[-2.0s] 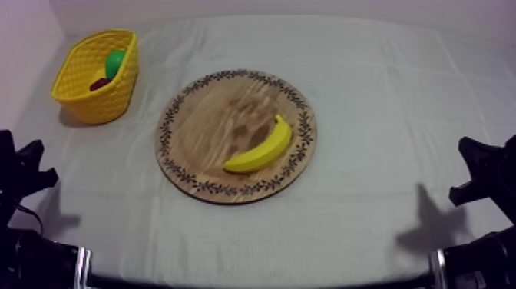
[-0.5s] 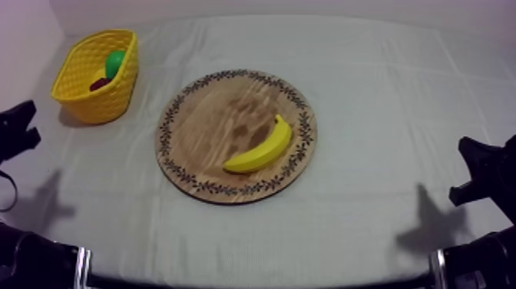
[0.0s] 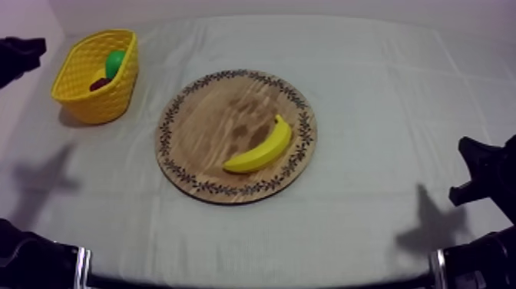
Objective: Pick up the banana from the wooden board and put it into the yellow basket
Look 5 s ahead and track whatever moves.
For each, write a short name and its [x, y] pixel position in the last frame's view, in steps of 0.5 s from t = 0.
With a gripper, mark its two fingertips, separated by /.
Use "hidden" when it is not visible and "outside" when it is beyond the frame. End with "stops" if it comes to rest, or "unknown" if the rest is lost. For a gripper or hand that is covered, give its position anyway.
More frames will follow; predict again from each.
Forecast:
robot's left gripper: [38, 53]/[38, 53] outside [154, 4]/[154, 4] [201, 57]/[201, 57] [218, 55]/[220, 56] [198, 50]/[231, 79] [199, 62]/[234, 97] [219, 89]/[249, 124] [234, 108]/[259, 142] [242, 121]/[265, 154] [245, 128]/[266, 160]

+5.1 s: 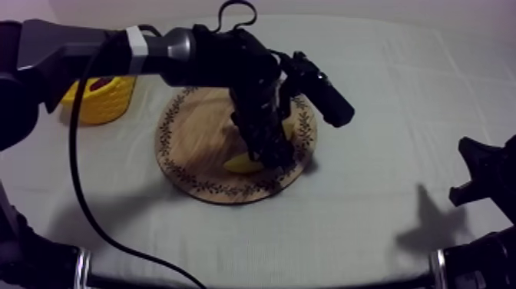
yellow banana: [263, 151] [263, 151] [264, 153] [262, 138] [230, 115] [179, 88] [127, 61] [100, 39] [85, 28] [86, 47] [92, 68]
robot's left gripper: [247, 129]/[267, 161] [251, 134]/[268, 165] [254, 137]/[267, 163] [253, 135]/[262, 152] [242, 109]/[253, 125] [186, 87]/[200, 101] [123, 71]/[140, 81] [91, 30]/[108, 33] [77, 27]/[93, 28] [79, 39]/[94, 40] [62, 40]/[96, 39]

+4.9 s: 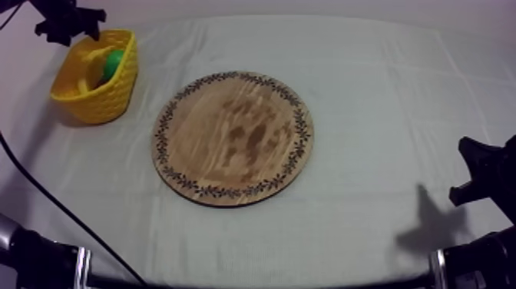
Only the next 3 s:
yellow banana: [92, 67] [91, 71] [90, 76] stops
robot's left gripper: [64, 42]/[95, 41] [67, 34]/[93, 35] [65, 23]/[74, 23] [36, 52]/[43, 53] [23, 109]/[28, 110] [31, 138]/[36, 138] [35, 146]/[40, 147]

